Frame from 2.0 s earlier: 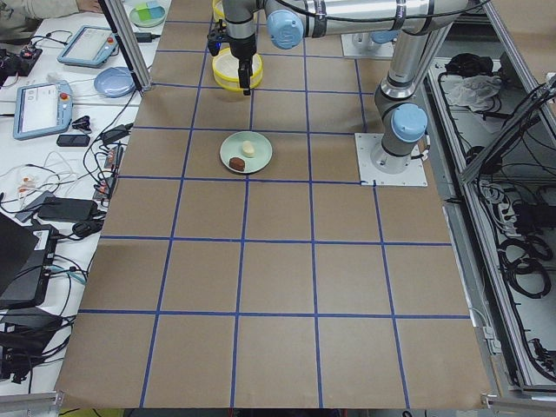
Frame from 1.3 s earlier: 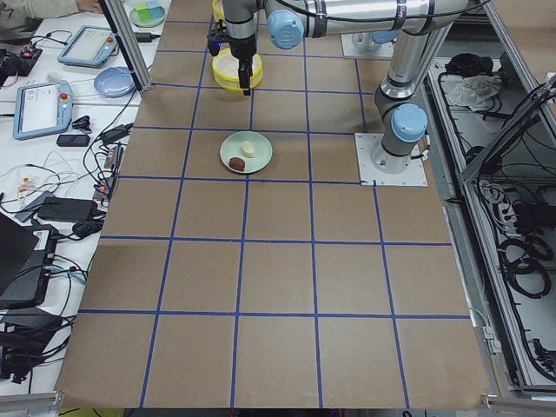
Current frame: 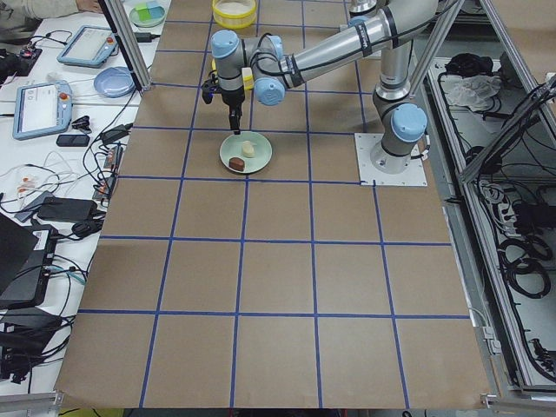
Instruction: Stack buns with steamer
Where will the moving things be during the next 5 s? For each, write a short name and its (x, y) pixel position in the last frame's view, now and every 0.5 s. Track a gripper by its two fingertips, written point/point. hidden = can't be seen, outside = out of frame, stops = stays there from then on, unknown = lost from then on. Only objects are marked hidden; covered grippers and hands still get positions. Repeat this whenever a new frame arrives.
white bun: (248, 149) (248, 149) (248, 149) (241, 143) (228, 132) (224, 99) (223, 77) hidden hidden hidden hidden
left gripper: (236, 134)/(236, 129) (234, 143)/(238, 139) (239, 149)/(244, 144) (238, 145)/(242, 139) (224, 131)/(227, 126) (221, 99)/(224, 94) (223, 76)/(226, 71) (229, 74)/(233, 69) (230, 75)/(234, 69) (221, 80)/(224, 73) (219, 102)/(223, 94)

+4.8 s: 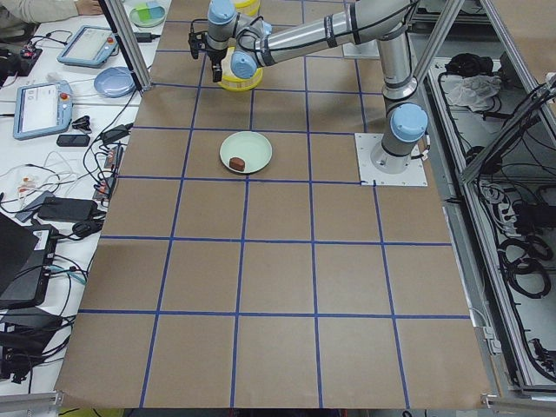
brown bun: (236, 163) (236, 163) (236, 163) (236, 163) (236, 163) (235, 163) (228, 157) (217, 137) (214, 85) (222, 60) (229, 44)
yellow steamer tier: (237, 4) (232, 21) (227, 38) (230, 50) (232, 53) (234, 55) (236, 57) stops
left gripper: (216, 82)/(219, 76) (221, 122)/(227, 112) (226, 161)/(235, 148) (231, 167)/(241, 155) (233, 168)/(241, 158) (233, 166)/(238, 160) (225, 159)/(230, 153) (215, 137)/(219, 132) (215, 86)/(217, 80) (222, 61)/(225, 56) (229, 46)/(232, 40)
right gripper: outside outside (232, 22)/(232, 19) (237, 35)/(237, 30) (239, 38)/(239, 34) (241, 39)/(241, 36) (243, 41)/(243, 37) (240, 43)/(241, 36) outside outside outside

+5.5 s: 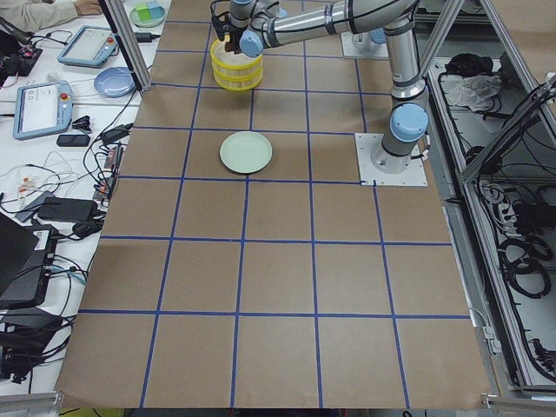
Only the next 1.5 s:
left gripper: (232, 51)/(235, 45) (230, 64)/(233, 58) (227, 77)/(230, 70) (225, 89)/(227, 82)

